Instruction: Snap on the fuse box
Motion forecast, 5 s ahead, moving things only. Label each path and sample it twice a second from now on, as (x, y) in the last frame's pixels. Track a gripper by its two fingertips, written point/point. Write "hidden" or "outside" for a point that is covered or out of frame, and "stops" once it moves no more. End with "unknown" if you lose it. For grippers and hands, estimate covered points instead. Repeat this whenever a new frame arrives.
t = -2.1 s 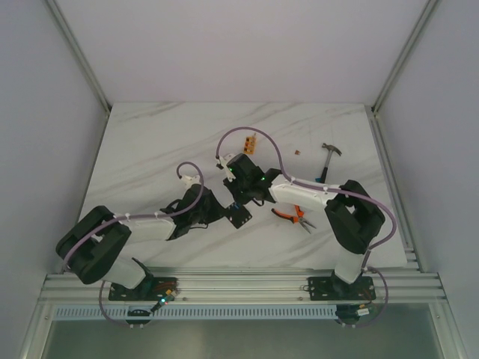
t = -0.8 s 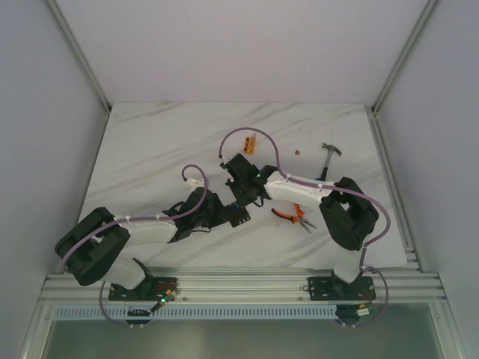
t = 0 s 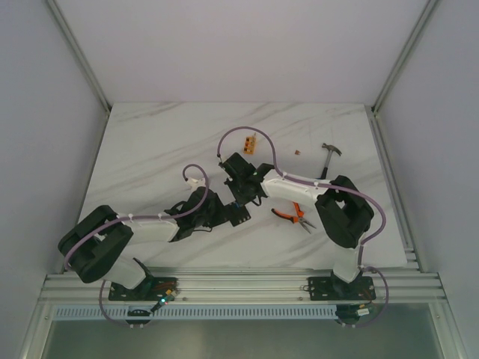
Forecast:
left gripper: (230, 210)/(228, 219) (230, 210)/(228, 219) (230, 210)/(228, 219) (227, 208)/(228, 217) (222, 205)/(226, 213) stops
right gripper: (237, 202)/(241, 205) (237, 203)/(241, 206) (237, 202)/(242, 206) (245, 194)/(251, 202) (260, 180)/(266, 191) (263, 179)/(266, 188) (265, 179)/(267, 186) (264, 179)/(267, 186) (265, 181)/(268, 186) stops

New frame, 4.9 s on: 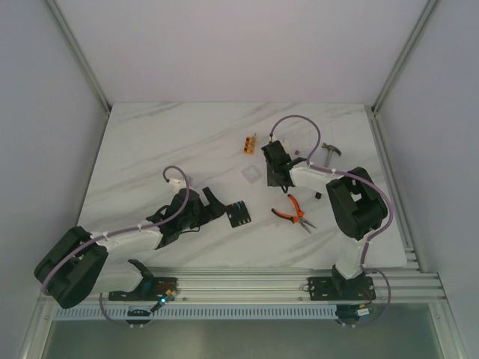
small orange fuse: hidden hidden hidden hidden (237, 190) (236, 189) (236, 188) (232, 188) (226, 186) (224, 184) (223, 182)
left gripper: (222, 203)/(225, 212) (222, 203)/(225, 212) (223, 189)/(228, 195) (233, 183)/(235, 186) (235, 182)/(236, 185) (236, 183)/(237, 186) (237, 184)/(237, 187) (233, 183)/(232, 186) (225, 181)/(224, 183) (223, 178)/(223, 181) (222, 177)/(222, 180)
right gripper: (268, 182)/(270, 186) (269, 183)/(271, 187) (263, 193)/(266, 197) (241, 191)/(244, 195) (235, 191)/(237, 194) (234, 191)/(236, 193) (234, 191)/(236, 193) (232, 188)/(233, 191) (227, 185)/(228, 188) (226, 180)/(226, 183) (224, 181)/(224, 184)

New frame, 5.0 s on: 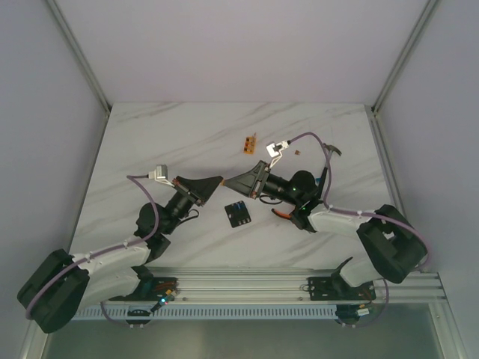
small orange fuse: (223, 182) (224, 184) (230, 191) hidden hidden hidden hidden hidden hidden hidden hidden
left gripper: (222, 177)/(222, 180) (223, 179)/(223, 182) (223, 190)/(222, 193) (225, 207)/(224, 210) (228, 222)/(227, 225) (230, 221)/(228, 225) (230, 220)/(229, 225) (231, 220)/(229, 225) (231, 220)/(229, 225) (229, 210)/(228, 215) (229, 211)/(228, 215)
right gripper: (224, 181)/(224, 184) (225, 183)/(225, 186) (231, 190)/(232, 193) (238, 200)/(240, 203) (240, 210)/(243, 212) stops

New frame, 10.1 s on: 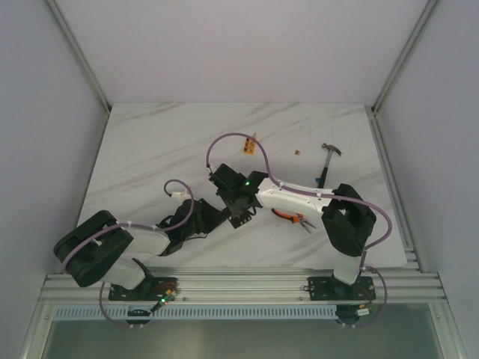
left gripper: (228, 212)/(227, 218) (229, 212)/(228, 218) (228, 211)/(227, 217) (228, 210)/(226, 216) (223, 205)/(225, 211) (216, 196)/(222, 202) (213, 192)/(221, 198) stops
right gripper: (237, 213)/(241, 214) (238, 215)/(242, 215) (238, 213)/(242, 214) (237, 212)/(242, 213) (251, 194)/(258, 194) (274, 164)/(285, 163) (286, 151)/(299, 150) (287, 156)/(299, 154) (285, 161)/(297, 160) (282, 166)/(295, 163) (286, 157)/(299, 155)

